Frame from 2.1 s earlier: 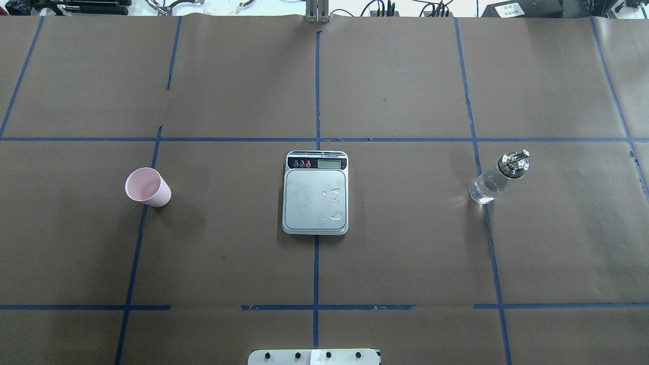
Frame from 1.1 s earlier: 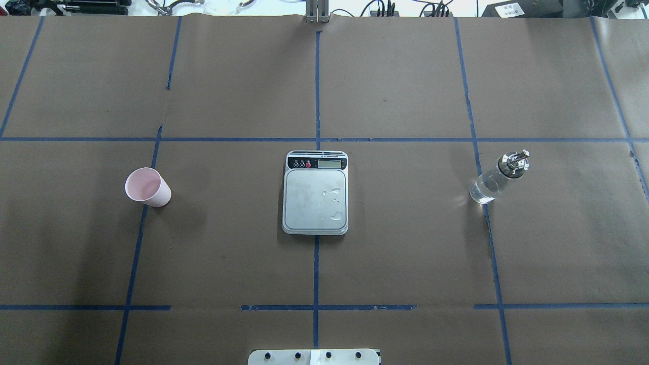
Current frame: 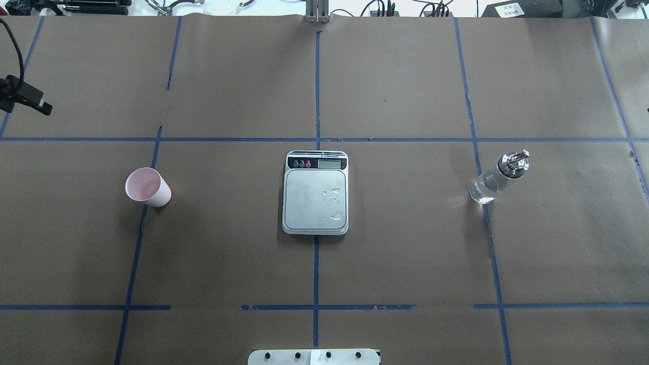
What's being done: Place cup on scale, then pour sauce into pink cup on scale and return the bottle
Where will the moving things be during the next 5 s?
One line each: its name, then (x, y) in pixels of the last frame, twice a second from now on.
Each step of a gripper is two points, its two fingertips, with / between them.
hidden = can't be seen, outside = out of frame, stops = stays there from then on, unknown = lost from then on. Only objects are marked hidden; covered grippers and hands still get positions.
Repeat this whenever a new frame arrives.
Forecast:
pink cup: (148, 188) (148, 188) (148, 188) (148, 188) (151, 191) (175, 181) (225, 174) (283, 178) (311, 184) (319, 189) (318, 189)
robot's left gripper: (17, 111)/(52, 113) (97, 165)/(134, 164) (95, 178)/(132, 176) (102, 187)/(137, 186) (127, 196)/(142, 197) (150, 189)/(152, 189) (215, 172)/(217, 172) (267, 186)/(268, 186) (298, 191)/(300, 190) (302, 198)/(303, 198) (300, 198)/(310, 195)
robot's right gripper: outside outside outside outside outside outside (648, 125)/outside (646, 127)/outside (645, 131)/outside stops

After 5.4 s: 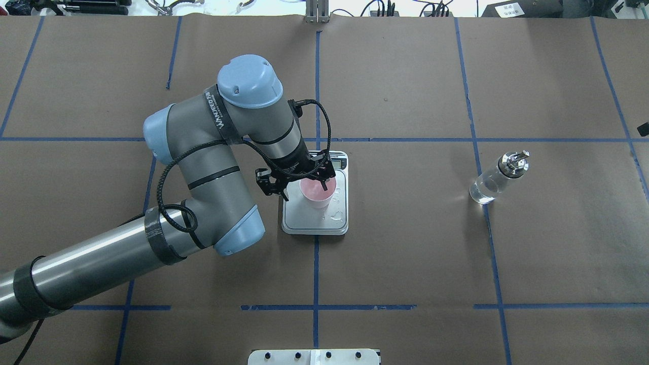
robot's left gripper: (288, 197)/(321, 188) (246, 193)/(289, 181) (215, 152)/(259, 137) (203, 128)/(246, 113) (200, 123)/(242, 108) (172, 127)/(213, 124) (150, 127)/(191, 129) (143, 128)/(183, 134) stops
robot's right gripper: (639, 134)/outside (616, 135)/(648, 135) (574, 164)/(608, 164) (506, 203)/(540, 205) (480, 205)/(516, 206) (482, 196)/(519, 198) (480, 203)/(518, 203) (481, 205)/(519, 204) (470, 199)/(507, 198) (474, 195)/(512, 194) (474, 194)/(512, 193)

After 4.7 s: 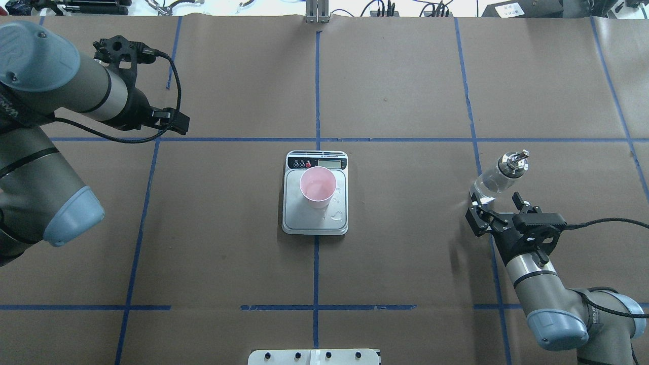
clear glass bottle with metal spout: (498, 178) (499, 178) (503, 175) (504, 175) (502, 173) (491, 165) (467, 152) (437, 142) (412, 141) (395, 146) (384, 156)
robot's left gripper: (142, 125)/(183, 130) (142, 124)/(183, 129) (142, 124)/(183, 129) (142, 124)/(183, 129) (142, 124)/(183, 129) (141, 124)/(183, 128) (140, 123)/(182, 128) (137, 124)/(179, 129) (136, 124)/(178, 128) (135, 124)/(177, 129) (128, 123)/(171, 128)
robot's right gripper: (475, 195)/(512, 194) (476, 192)/(513, 192) (482, 184)/(520, 185) (479, 180)/(516, 181) (475, 174)/(505, 175) (470, 165)/(496, 163) (442, 150)/(470, 147) (421, 143)/(450, 136) (399, 148)/(427, 139) (388, 154)/(413, 142) (387, 162)/(408, 148)

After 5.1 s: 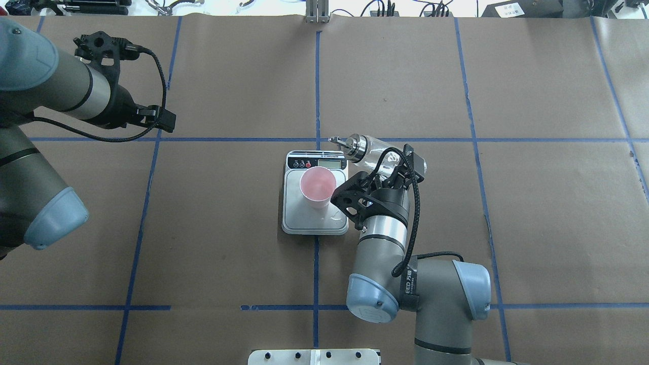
clear glass bottle with metal spout: (382, 157) (386, 163) (386, 164) (387, 164) (387, 163) (387, 162) (388, 161) (389, 159) (392, 154) (396, 149) (400, 148)
robot's left gripper: (127, 122)/(170, 127) (124, 117)/(166, 124) (123, 117)/(166, 123) (122, 118)/(165, 124) (123, 120)/(165, 126) (114, 122)/(156, 129) (81, 108)/(123, 121) (58, 104)/(99, 120) (52, 107)/(93, 124) (47, 110)/(87, 127) (38, 109)/(78, 128)
robot's right gripper: (388, 163)/(408, 148) (394, 168)/(409, 151) (397, 167)/(408, 149) (401, 164)/(407, 145) (402, 163)/(405, 144) (403, 163)/(403, 143) (405, 162)/(403, 141) (406, 158)/(403, 137) (409, 152)/(404, 131) (413, 147)/(408, 126) (414, 147)/(412, 125)

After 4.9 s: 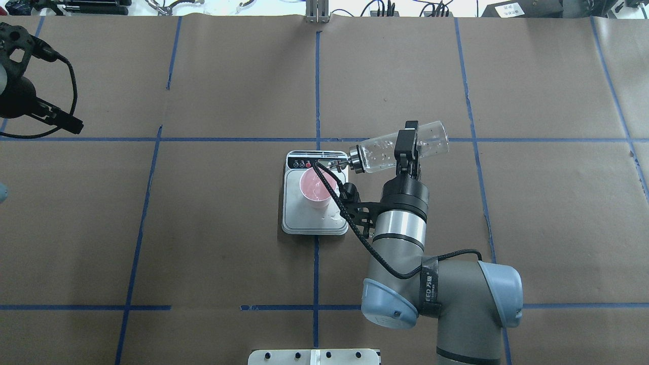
clear glass bottle with metal spout: (400, 148) (400, 150) (404, 154) (408, 158) (424, 156) (449, 154) (476, 155) (478, 162) (480, 163) stops
robot's left gripper: (38, 109)/(78, 128) (37, 108)/(78, 127) (37, 107)/(77, 126) (33, 104)/(74, 123) (32, 101)/(73, 120) (25, 99)/(67, 116) stops
robot's right gripper: (415, 147)/(412, 125) (412, 150)/(419, 129) (408, 156)/(425, 137) (400, 168)/(427, 155) (406, 163)/(436, 159) (430, 155)/(459, 158) (451, 155)/(478, 161) (453, 161)/(479, 166) (456, 159)/(481, 164) (458, 159)/(483, 164) (463, 161)/(489, 166)

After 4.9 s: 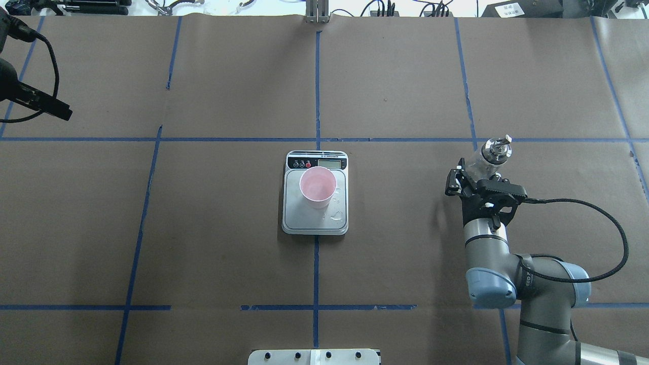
robot's left gripper: (25, 98)/(67, 115) (26, 97)/(67, 114) (26, 97)/(67, 114) (24, 98)/(66, 114) (22, 101)/(63, 117) (23, 100)/(64, 117) (20, 94)/(61, 111) outside/(18, 94) outside outside outside
robot's right gripper: (462, 161)/(488, 166) (462, 164)/(497, 170) (461, 166)/(499, 173) (468, 187)/(507, 191) (498, 212)/(540, 212) (530, 217)/(570, 212) (572, 194)/(613, 187) (636, 162)/outside outside outside outside

